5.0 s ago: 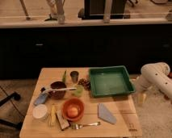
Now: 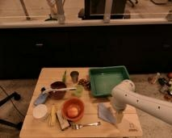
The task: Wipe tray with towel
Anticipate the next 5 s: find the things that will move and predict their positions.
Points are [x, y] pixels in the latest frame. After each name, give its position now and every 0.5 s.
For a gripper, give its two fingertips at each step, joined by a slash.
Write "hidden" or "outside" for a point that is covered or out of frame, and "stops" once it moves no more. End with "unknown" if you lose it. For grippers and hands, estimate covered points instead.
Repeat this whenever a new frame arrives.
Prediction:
gray-blue towel: [106, 114] [106, 112] [106, 110] [106, 108] [107, 105] [107, 103] [107, 101] [107, 99] [107, 97] [107, 95] [107, 93]
robot's right gripper: [118, 123]/[110, 105] [114, 126]/[107, 106] [111, 125]/[104, 107] [113, 125]/[105, 109] [109, 121]/[106, 114] [109, 119]/[108, 117] [111, 113]/[110, 111] [113, 109]/[112, 107] [113, 104]/[112, 102] [112, 98]/[111, 96] [111, 95]/[110, 93]

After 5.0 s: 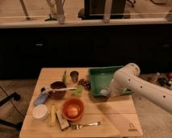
gray-blue towel: [107, 93] [107, 92] [106, 91] [106, 90] [105, 88] [105, 87] [104, 86] [104, 85] [103, 84] [103, 83] [102, 82]
robot's right gripper: [111, 95]/[110, 93] [109, 92]/[109, 90] [109, 90]/[108, 89] [108, 89]/[107, 88] [107, 88]/[106, 87] [107, 87]/[106, 86] [106, 86]/[105, 84] [106, 85]/[105, 84] stops

